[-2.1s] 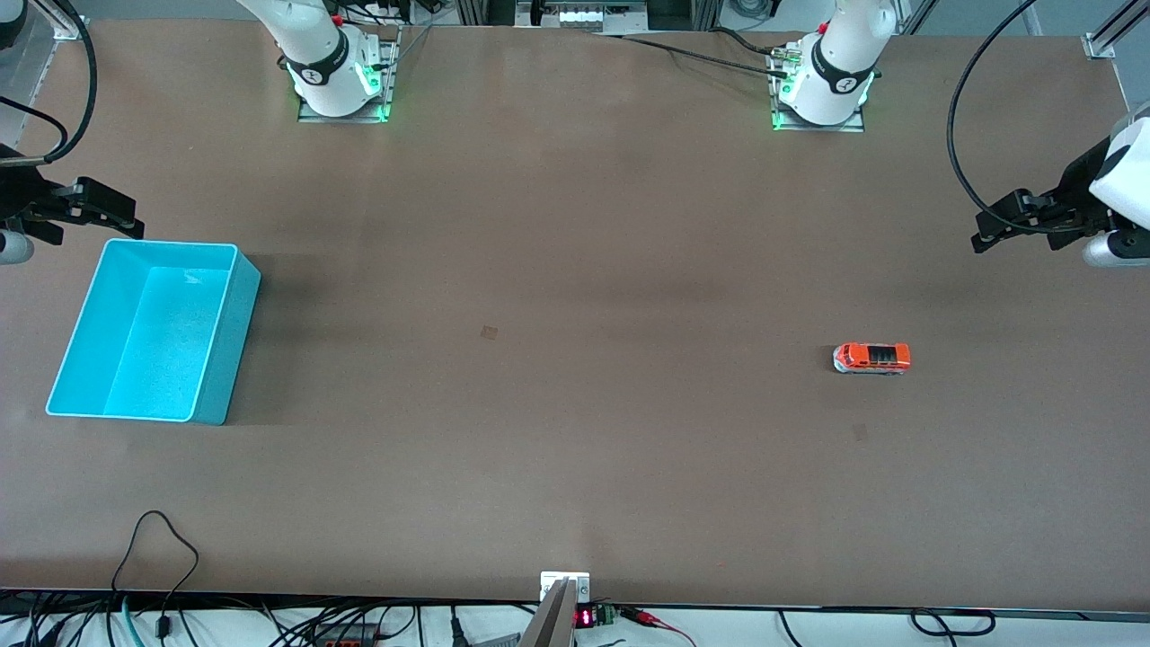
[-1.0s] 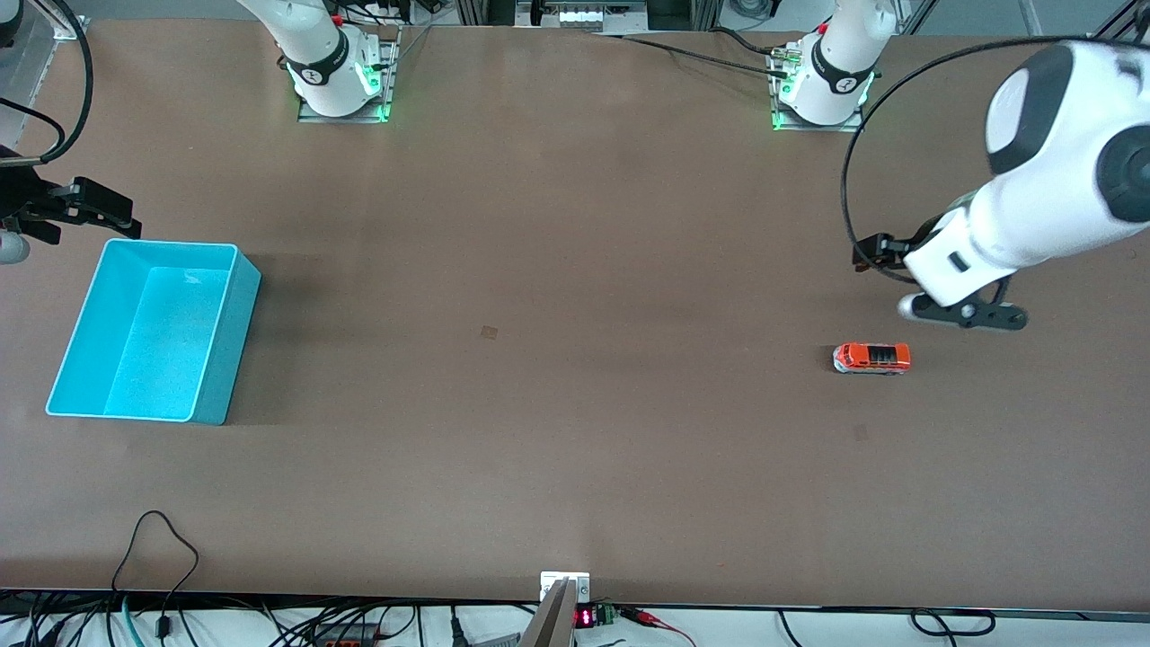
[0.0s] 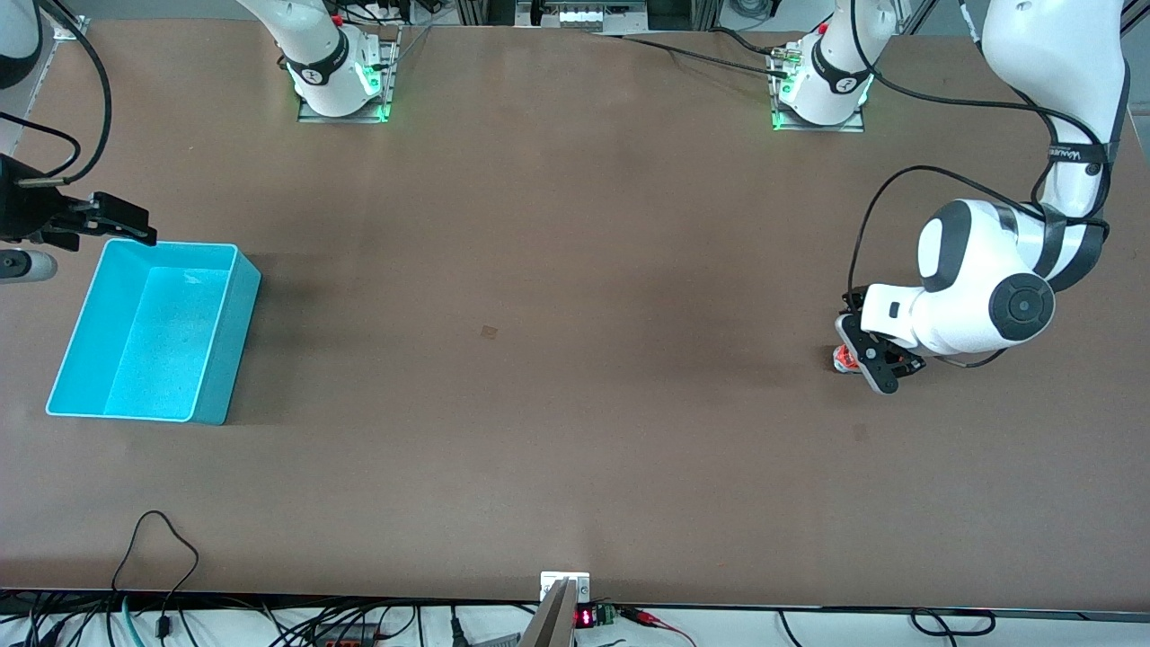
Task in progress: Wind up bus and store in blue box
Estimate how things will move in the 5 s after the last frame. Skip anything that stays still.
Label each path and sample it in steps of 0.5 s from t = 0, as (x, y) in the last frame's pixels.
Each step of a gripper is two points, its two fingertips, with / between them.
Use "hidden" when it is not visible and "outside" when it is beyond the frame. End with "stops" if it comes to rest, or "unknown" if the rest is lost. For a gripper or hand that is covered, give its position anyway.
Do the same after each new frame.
orange toy bus: (871, 358) (871, 358) (871, 358) (871, 358) (871, 358) (871, 358) (873, 358) (890, 359) (943, 359) (977, 352) (950, 347)
robot's left gripper: (846, 314)/(874, 358) (869, 330)/(883, 378) (862, 330)/(874, 376) (873, 334)/(883, 380) (878, 334)/(887, 379) (873, 342)/(877, 374) (873, 348)/(875, 374) (889, 348)/(892, 374) (944, 348)/(948, 374) (991, 337)/(997, 365) (993, 322)/(994, 370)
robot's right gripper: (82, 244)/(152, 239) (104, 244)/(170, 239) (106, 238)/(172, 233) (121, 222)/(184, 217) (127, 219)/(190, 214) (140, 230)/(201, 225) (183, 262)/(243, 253) (201, 274)/(260, 264) stops

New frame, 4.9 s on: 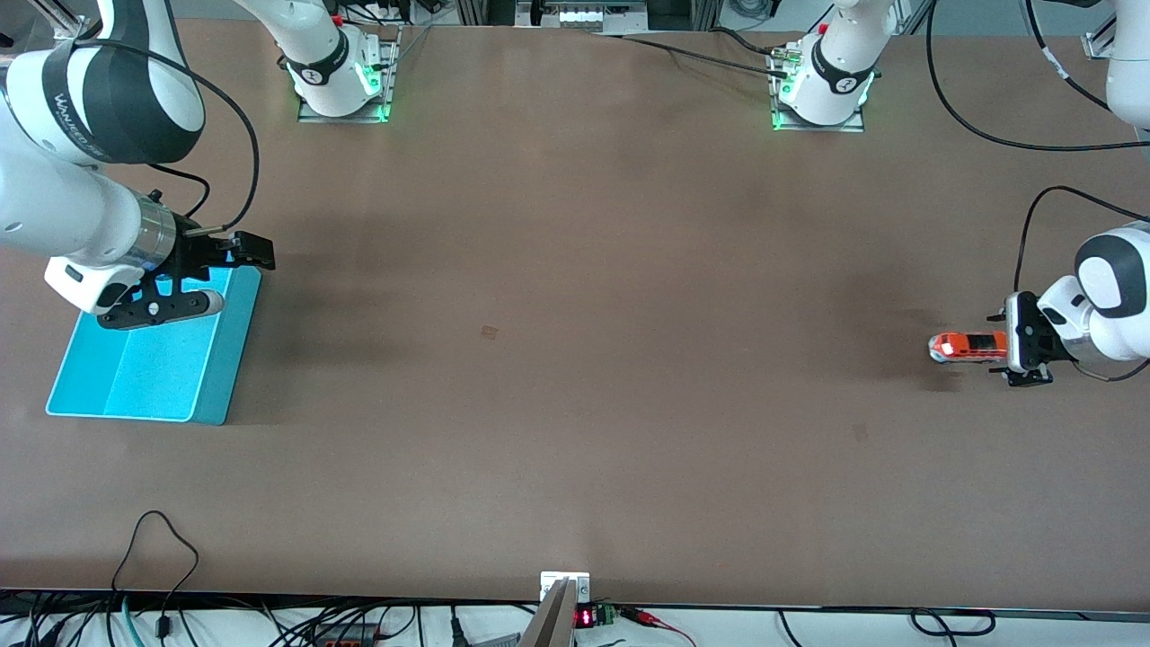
orange toy bus: (969, 347) (868, 347) (679, 349) (438, 351) (304, 354) (282, 356) stops
robot's left gripper: (992, 321)/(994, 368) (992, 325)/(988, 376) (940, 345)/(937, 399) (865, 342)/(882, 397) (873, 357)/(919, 401) (911, 377)/(977, 386) (993, 369)/(1064, 368) (978, 358)/(1047, 354) (985, 336)/(1058, 328) (997, 317)/(1066, 308) (1002, 304)/(1072, 296)
robot's right gripper: (208, 274)/(268, 263) (208, 274)/(268, 263) (209, 273)/(268, 263) (210, 273)/(269, 263) (210, 273)/(269, 263) (212, 274)/(271, 264) (224, 284)/(280, 270) (237, 302)/(287, 276) (224, 338)/(259, 297) (242, 363)/(265, 317) (254, 373)/(270, 327)

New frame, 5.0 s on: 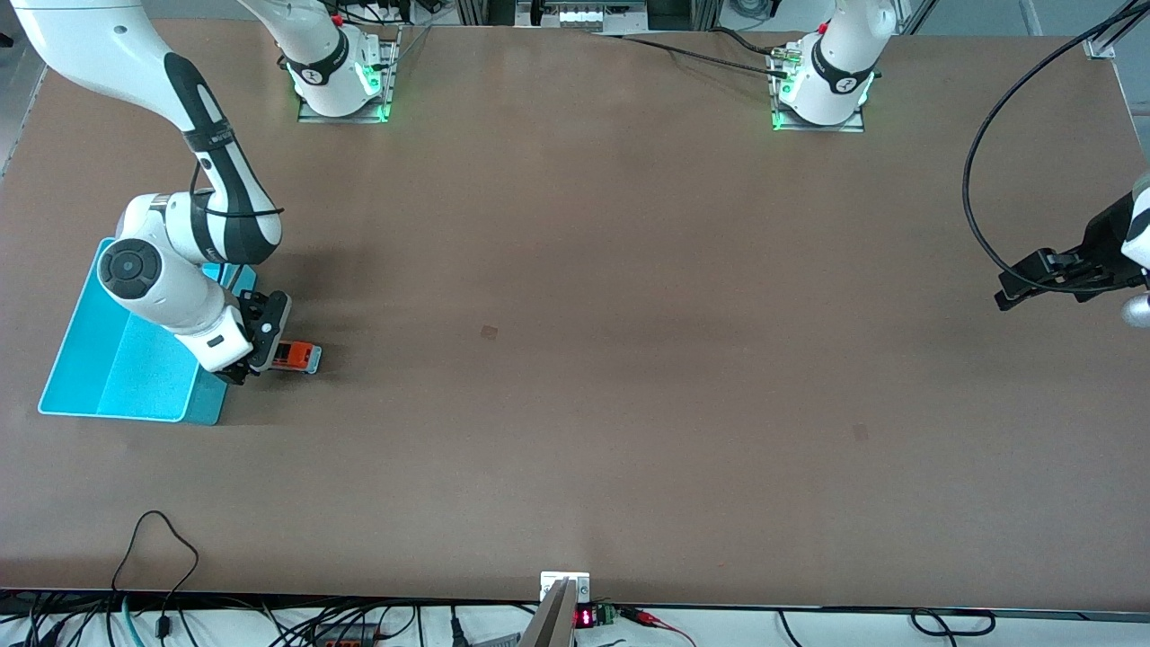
orange toy bus: (282, 356) (283, 357) (284, 358) (280, 356) (188, 337) (142, 322) (163, 319) (169, 315) stops
robot's right gripper: (254, 372)/(270, 326) (270, 378)/(281, 333) (277, 371)/(284, 346) (268, 365)/(285, 340) (181, 344)/(209, 326) (126, 322)/(156, 315) (156, 321)/(183, 319) (157, 315)/(183, 314) (142, 318)/(186, 317) (63, 339)/(123, 335) (53, 300)/(120, 286)

